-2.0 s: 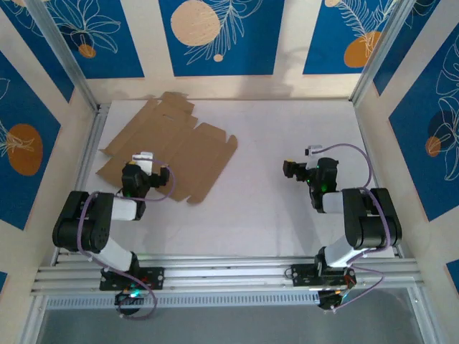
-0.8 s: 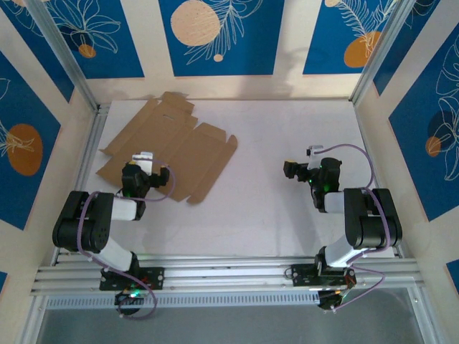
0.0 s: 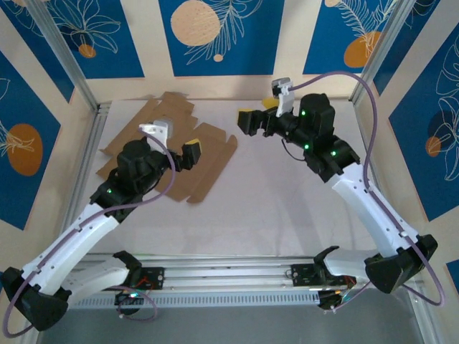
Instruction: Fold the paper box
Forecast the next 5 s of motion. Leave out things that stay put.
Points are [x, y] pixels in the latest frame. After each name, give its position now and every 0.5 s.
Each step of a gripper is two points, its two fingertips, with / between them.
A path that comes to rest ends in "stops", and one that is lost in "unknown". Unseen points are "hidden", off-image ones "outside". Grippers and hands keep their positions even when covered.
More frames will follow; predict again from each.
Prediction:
brown cardboard box: [169, 148] [169, 148] [174, 150] [186, 158] [201, 166] [214, 168] [214, 168] [212, 169] [212, 168] [214, 165] [209, 158]
robot's left gripper: [168, 134]/[196, 140] [168, 191]/[191, 187] [160, 188]/[183, 181] [163, 195]/[187, 187] [176, 185]/[196, 176] [179, 174]/[202, 167] [192, 184]/[210, 175] [189, 187]/[207, 178] [188, 186]/[206, 178] [185, 183]/[202, 173] [195, 135]/[204, 114]
robot's right gripper: [239, 111]/[263, 102] [212, 140]/[213, 140] [219, 155]/[219, 155] [246, 174]/[247, 175] [232, 206]/[233, 206] [238, 145]/[251, 148] [258, 113]/[275, 118] [268, 127]/[280, 131] [265, 135]/[267, 136] [271, 137]/[271, 137] [267, 129]/[268, 129]

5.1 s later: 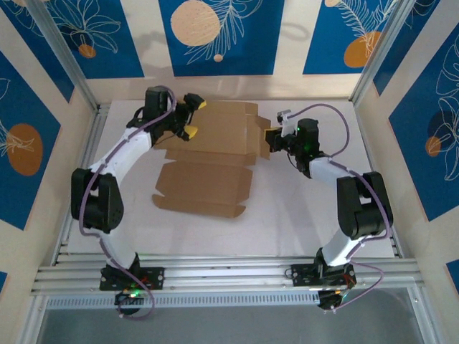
brown cardboard box: [208, 156] [205, 158] [202, 162] [196, 165] [194, 167] [194, 168] [194, 169] [193, 171] [190, 169] [193, 167] [195, 166]
robot's left gripper: [197, 127]/[204, 105] [195, 121]/[202, 97] [193, 121]/[196, 111] [192, 120]/[192, 120] [190, 124]/[190, 123] [191, 127]/[192, 126] [192, 131]/[192, 131] [192, 132]/[192, 132] [190, 130]/[190, 129] [192, 135]/[192, 134] [190, 135]/[190, 135]
robot's right gripper: [265, 131]/[266, 131] [261, 132]/[262, 131] [260, 134]/[260, 134] [260, 133]/[270, 129] [257, 122]/[265, 122] [244, 143]/[251, 148] [232, 144]/[244, 153] [233, 132]/[247, 140] [228, 120]/[242, 128] [229, 117]/[243, 123] [243, 105]/[255, 112]

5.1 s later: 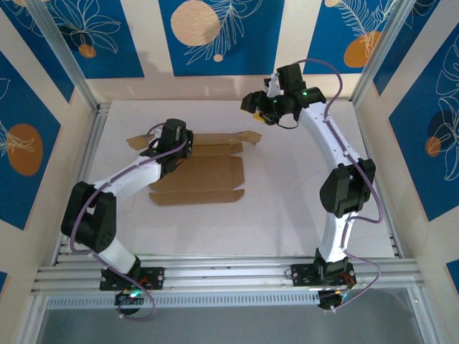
robot's left gripper: [190, 136]/[190, 135] [189, 134]/[189, 134] [188, 124]/[188, 124] stops
robot's right gripper: [241, 109]/[253, 116] [237, 121]/[249, 129] [240, 113]/[251, 122] [234, 116]/[245, 124] [232, 118]/[243, 125] [229, 115]/[240, 121] [221, 118]/[230, 126] [219, 119]/[220, 125] [230, 119]/[236, 128] [242, 146]/[243, 146] [252, 139]/[252, 140]

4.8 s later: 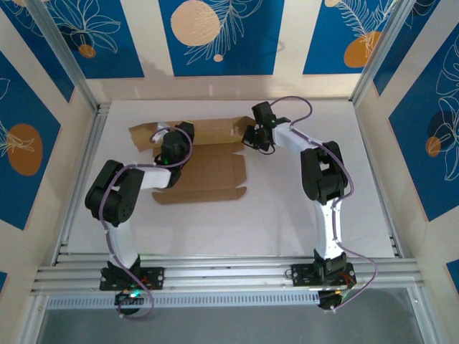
brown cardboard box: [196, 159] [196, 159] [196, 159] [197, 160] [197, 161] [197, 161] [197, 161] [196, 162] [194, 166] stops
robot's right gripper: [247, 143]/[248, 144] [252, 137]/[254, 139] [241, 140]/[242, 142] [229, 141]/[230, 143] [240, 144]/[242, 148] [261, 136]/[268, 140] [251, 127]/[265, 122] [247, 135]/[249, 134] [244, 140]/[246, 140] [233, 148]/[237, 147] [228, 161]/[234, 154]

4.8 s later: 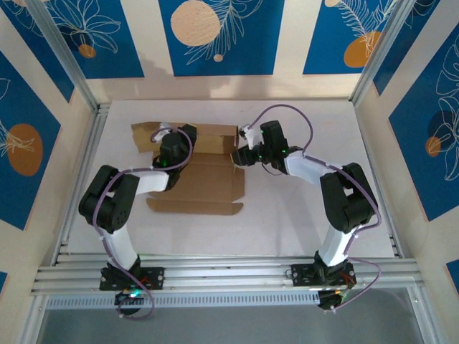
brown cardboard box: [191, 168] [193, 169] [194, 170] [194, 171] [194, 171] [194, 171] [193, 170] [191, 169] [194, 169] [197, 170] [201, 171]
robot's left gripper: [194, 126]/[194, 126] [196, 130]/[196, 130] [196, 131]/[196, 131] [196, 131]/[196, 131] [196, 131]/[196, 131] [196, 131]/[197, 131] [196, 131]/[196, 131] [194, 131]/[194, 130] [197, 133]/[197, 132] stops
robot's right gripper: [231, 155]/[237, 152] [227, 164]/[232, 157] [237, 153]/[237, 152] [238, 154]/[239, 153] [252, 151]/[253, 151] [246, 149]/[252, 143] [235, 150]/[239, 142] [229, 152]/[238, 142] [231, 157]/[241, 150] [235, 153]/[242, 149] [237, 147]/[242, 145]

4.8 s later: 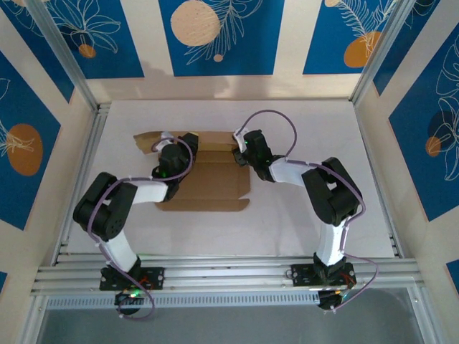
brown cardboard box: [199, 170] [205, 172] [212, 174] [219, 176] [218, 179] [218, 183] [224, 186] [244, 186] [257, 186] [261, 184] [263, 181]
robot's left gripper: [197, 135]/[197, 134] [195, 136]/[195, 136] [193, 138]/[193, 138] [204, 146]/[210, 136] [179, 114]/[193, 109] [217, 141]/[224, 135] [232, 139]/[235, 132] [229, 145]/[234, 137] [211, 124]/[220, 118] [224, 157]/[235, 154] [237, 138]/[248, 138]
robot's right gripper: [237, 149]/[242, 146] [238, 145]/[241, 144] [238, 143]/[240, 143] [255, 149]/[257, 148] [250, 153]/[252, 152] [244, 144]/[245, 143] [244, 145]/[246, 144] [240, 147]/[253, 141] [246, 146]/[260, 140] [262, 132]/[262, 132] [251, 154]/[256, 156]

